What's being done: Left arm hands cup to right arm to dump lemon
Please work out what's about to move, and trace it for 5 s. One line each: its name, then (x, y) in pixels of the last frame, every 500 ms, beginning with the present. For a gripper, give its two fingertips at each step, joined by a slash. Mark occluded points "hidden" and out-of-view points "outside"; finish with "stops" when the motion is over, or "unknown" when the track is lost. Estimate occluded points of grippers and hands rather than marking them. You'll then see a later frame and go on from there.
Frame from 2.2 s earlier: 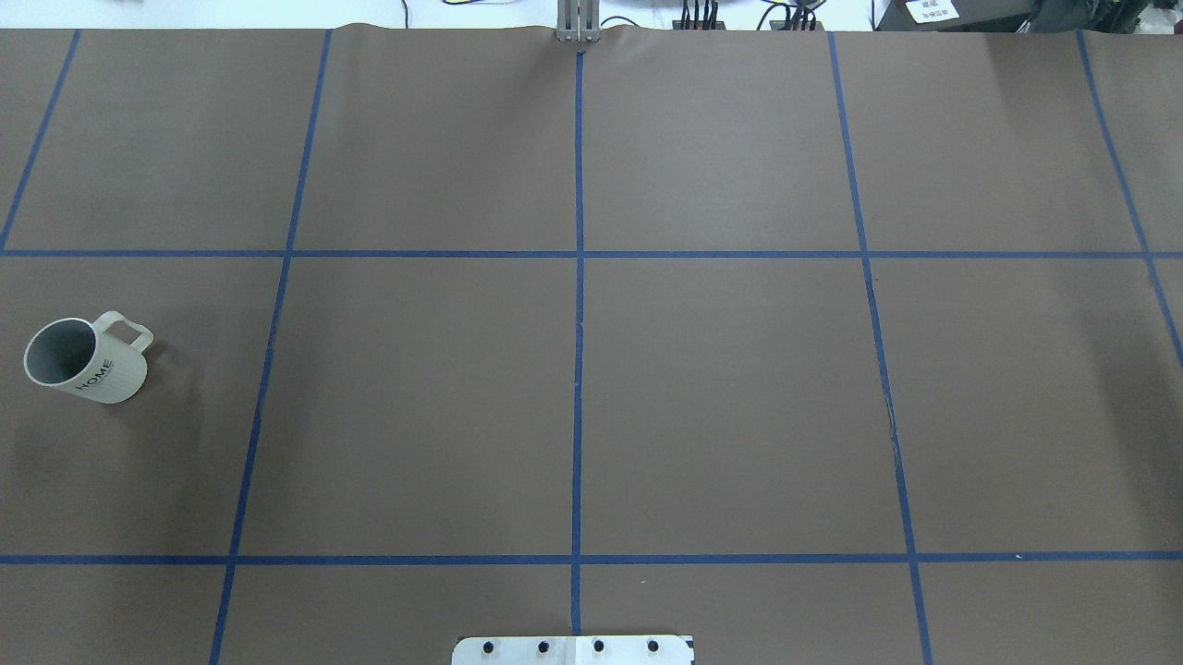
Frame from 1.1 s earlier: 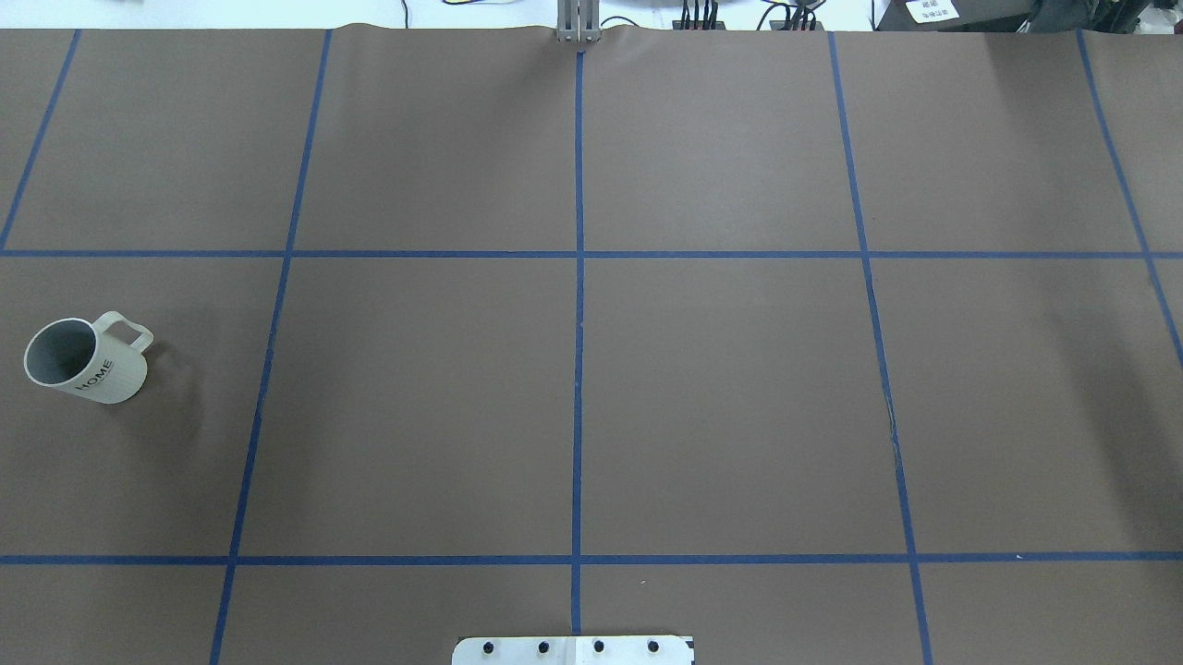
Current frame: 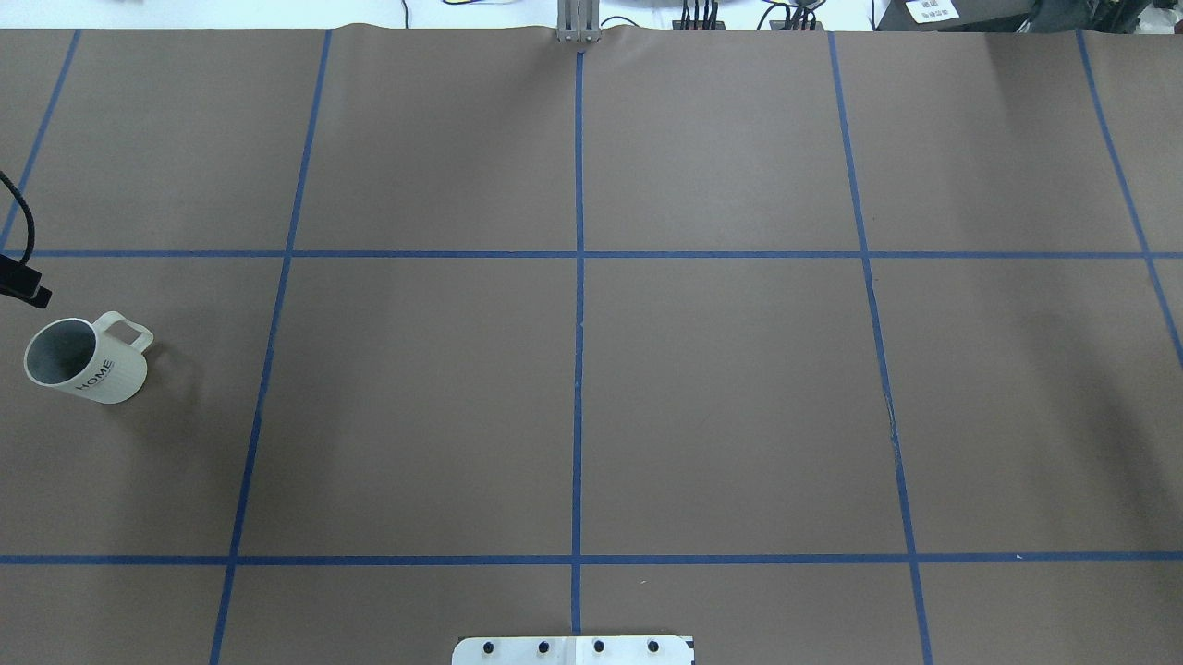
white mug: (89, 360) (89, 360) (89, 360) (89, 357) (89, 346) (112, 255) (176, 192) (266, 171) (367, 165) (423, 155) (479, 144)
robot's left gripper: outside/(46, 300) (5, 313)/(71, 328) (23, 328)/(78, 341) (49, 341)/(71, 346) (55, 337)/(58, 337) (64, 250)/(67, 250) (129, 189)/(131, 188) (232, 177)/(234, 175) (336, 180)/(338, 178) (396, 163)/(398, 161) (445, 161)/(446, 159)
robot's right gripper: outside outside (1175, 207)/outside (1160, 211)/outside (1146, 206)/outside (1126, 175)/(1181, 154) (976, 115)/(1039, 91) (789, 115)/(860, 88) (663, 133)/(739, 98) (575, 178)/(651, 136) (551, 230)/(623, 180)

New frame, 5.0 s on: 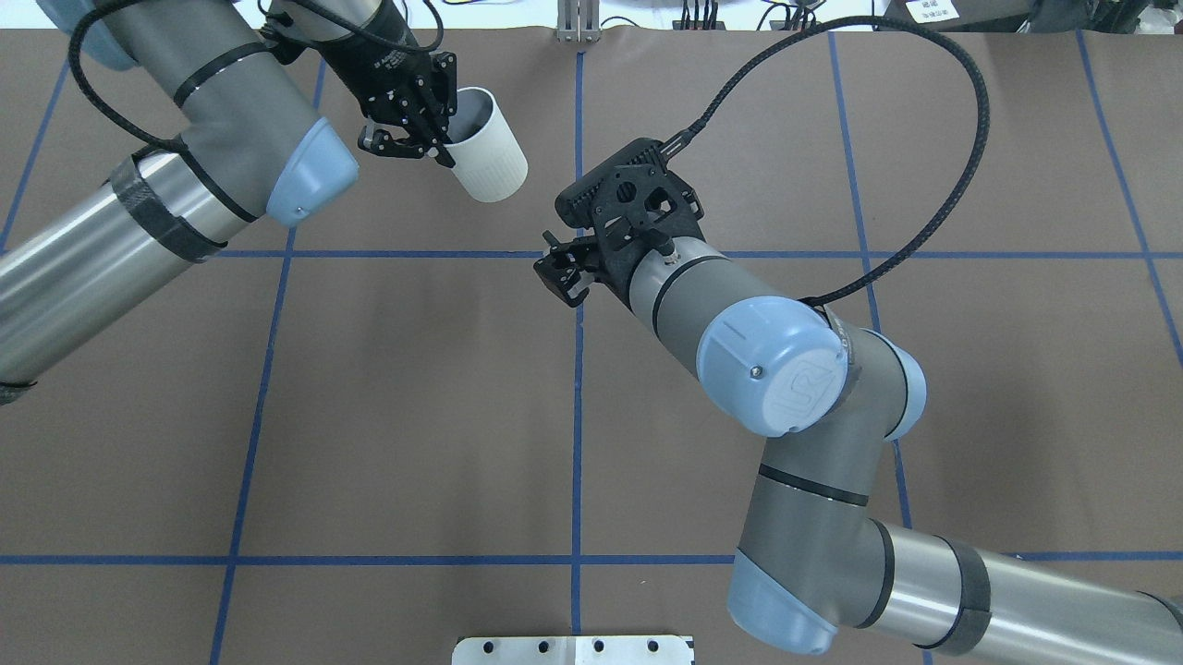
white mug: (481, 144) (521, 156) (544, 170) (558, 183) (571, 204) (575, 212) stops
robot's left gripper: (446, 161)/(447, 159) (489, 173)/(491, 171) (509, 189)/(511, 186) (522, 204)/(524, 202) (536, 231)/(539, 229) (539, 235)/(541, 233) stops
robot's right gripper: (550, 231)/(622, 181) (544, 249)/(615, 200) (541, 250)/(611, 202) stops

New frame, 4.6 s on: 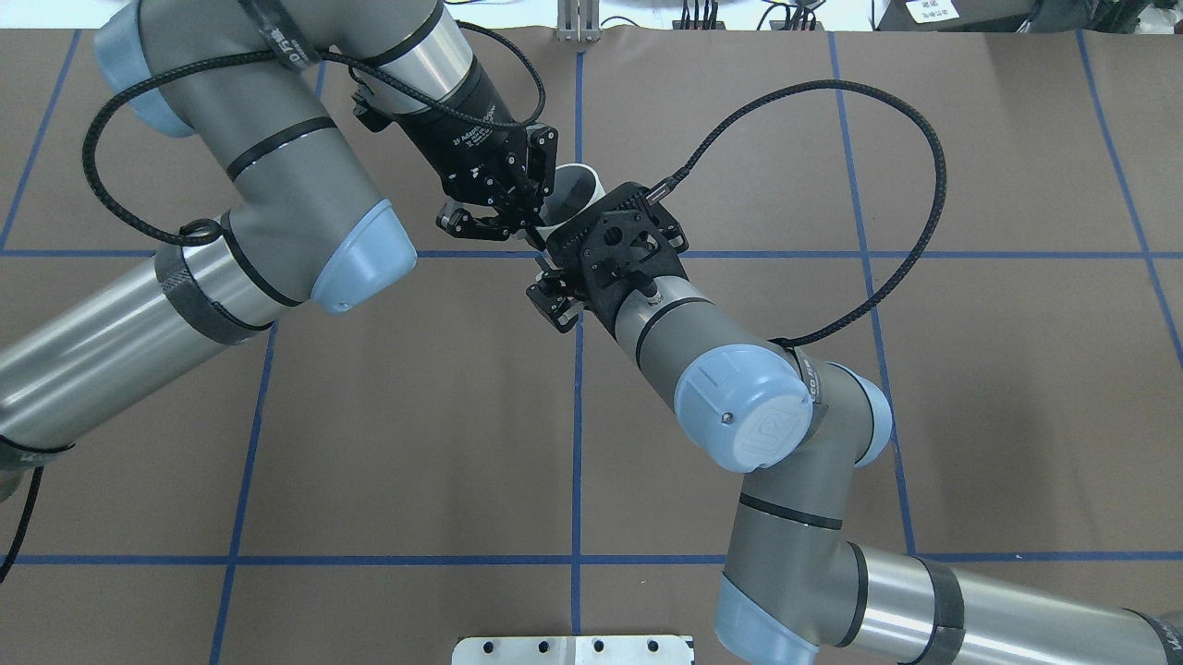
white mug: (577, 218) (577, 218) (575, 218) (573, 218) (573, 216) (624, 193) (757, 163) (958, 187) (1092, 217) (1179, 236) hidden
robot's left gripper: (541, 243)/(544, 241) (540, 245)/(542, 242) (540, 245)/(543, 243) (542, 247)/(545, 243) (522, 262)/(565, 219) (488, 238)/(552, 175) (452, 221)/(516, 164) (400, 196)/(467, 151) (347, 178)/(417, 144) (343, 173)/(414, 140) (344, 168)/(415, 135)
robot's right gripper: (542, 257)/(612, 210) (541, 257)/(611, 210) (541, 257)/(610, 209) (540, 252)/(604, 211) (541, 251)/(605, 211) (567, 224)/(634, 190) (713, 183)/(779, 171) (902, 206)/(968, 198) (1091, 235)/(1148, 235) outside outside

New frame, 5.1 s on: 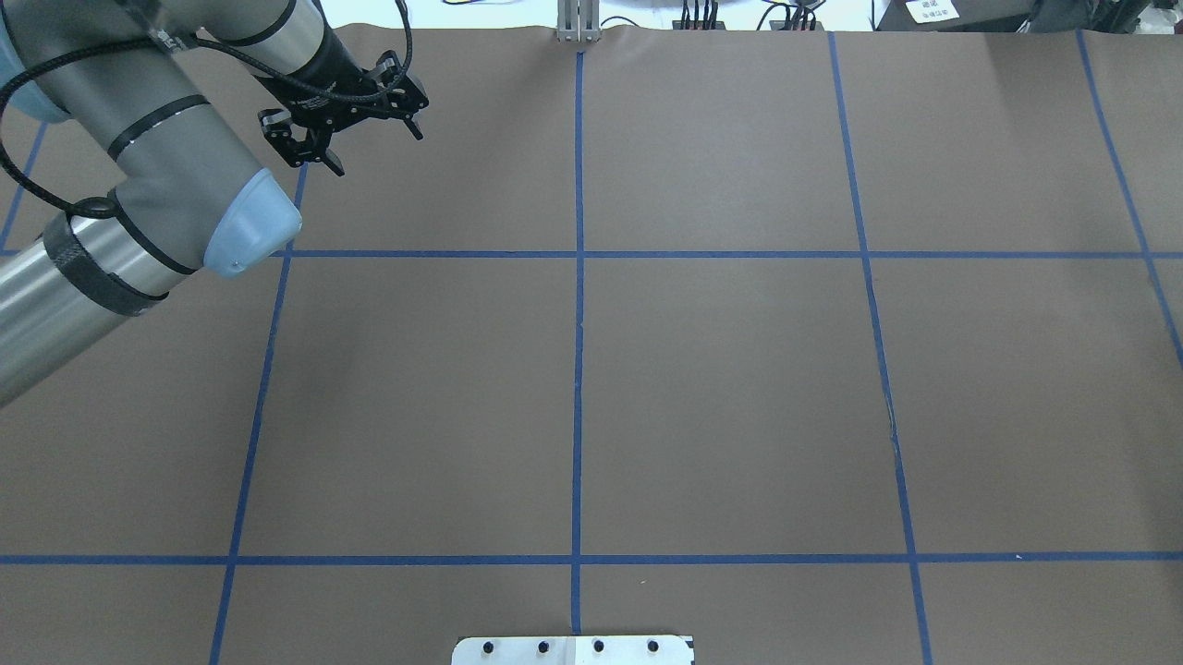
robot's left gripper: (344, 167)/(415, 135) (346, 166)/(417, 134) (346, 164)/(417, 131) (344, 153)/(416, 122) (342, 142)/(415, 112) (341, 131)/(415, 102) (345, 120)/(422, 93) stops

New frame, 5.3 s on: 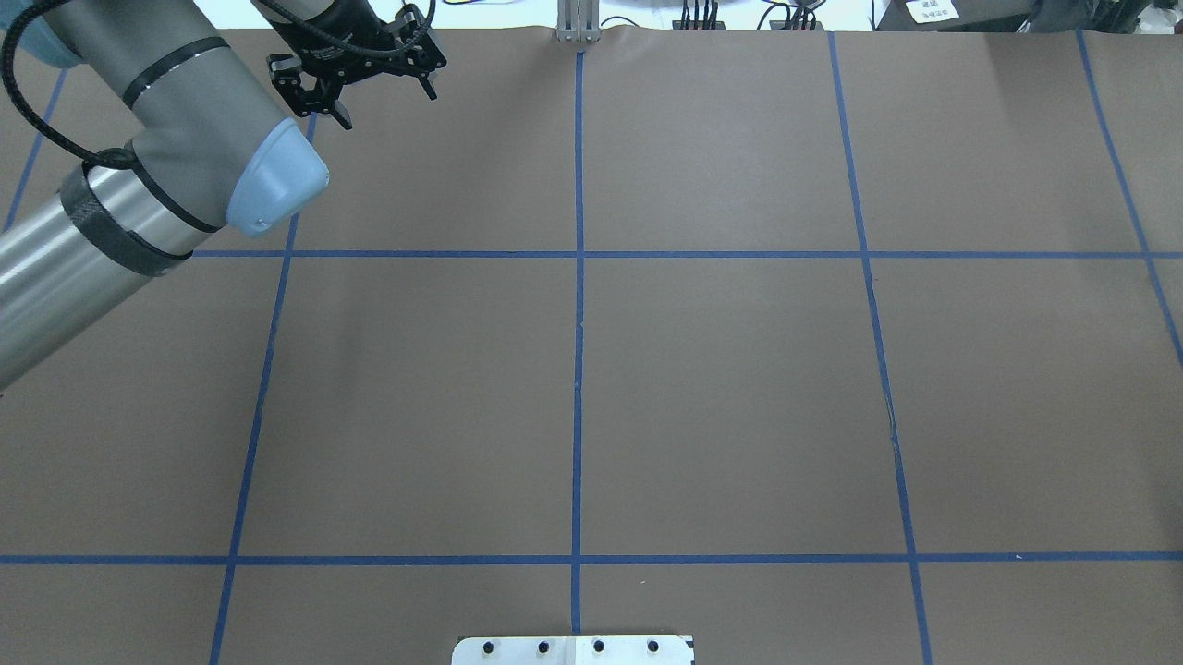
white mug: hidden hidden hidden (1090, 38) (922, 50) (783, 86) (697, 130) (653, 159) (639, 171) (630, 170) (626, 170)
robot's left gripper: (352, 121)/(428, 95) (350, 125)/(426, 99) (353, 131)/(428, 105) (351, 134)/(425, 107) (348, 138)/(423, 112) (378, 135)/(454, 107) (419, 143)/(495, 110) (472, 154)/(544, 108) (499, 173)/(571, 127) (530, 187)/(601, 144) (553, 203)/(607, 172)
robot's right gripper: outside outside outside (1049, 42)/(1112, 38) (881, 68)/(953, 46) (748, 123)/(817, 94) (663, 165)/(731, 134) (622, 194)/(690, 162) (614, 201)/(682, 169) (609, 200)/(676, 167) (604, 199)/(671, 166)

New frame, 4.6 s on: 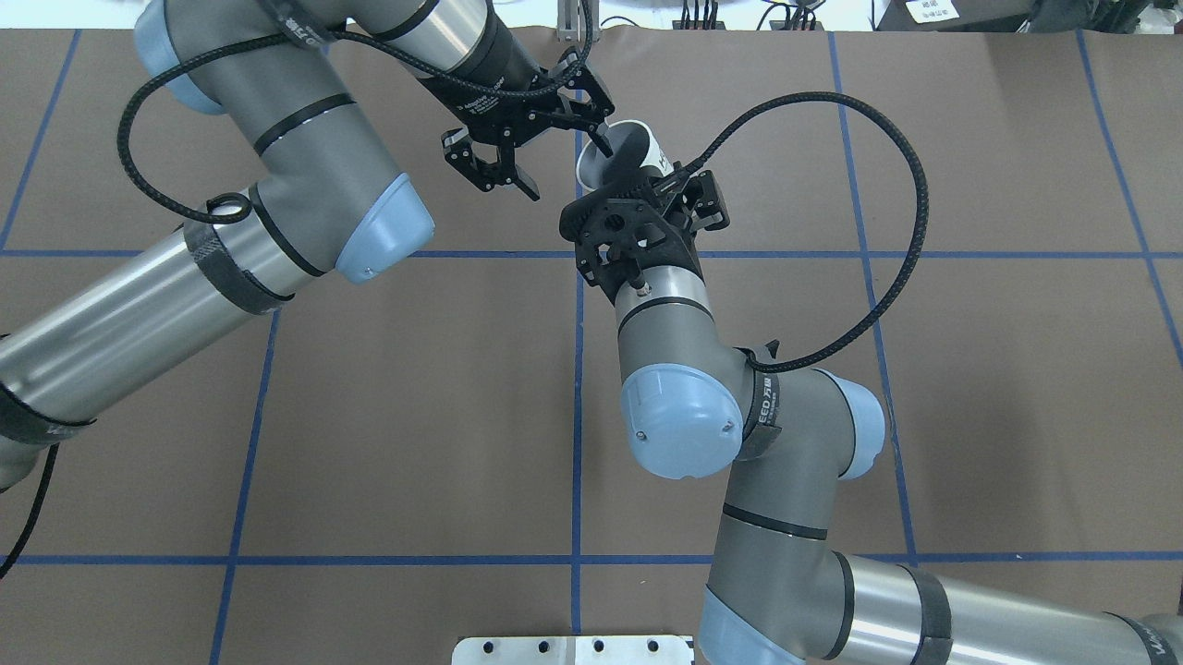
white mug: (628, 170) (626, 170) (625, 170) (625, 170) (625, 170) (626, 170) (628, 170) (630, 165) (563, 96) (457, 37) (284, 18)
robot's left gripper: (535, 191)/(605, 149) (559, 202)/(603, 177) (570, 201)/(597, 186) (584, 203)/(610, 189) (587, 210)/(613, 196) (586, 209)/(612, 195) (595, 203)/(600, 200) (592, 196)/(597, 193) (543, 118)/(547, 115) (424, 47)/(428, 44) (247, 19)/(251, 18)
robot's right gripper: (607, 199)/(675, 166) (604, 200)/(671, 166) (605, 201)/(672, 167) (605, 200)/(672, 167) (605, 201)/(672, 167) (607, 201)/(675, 167) (606, 202)/(677, 167) (605, 205)/(681, 168) (605, 203)/(682, 166) (609, 178)/(690, 145) (680, 116)/(760, 99)

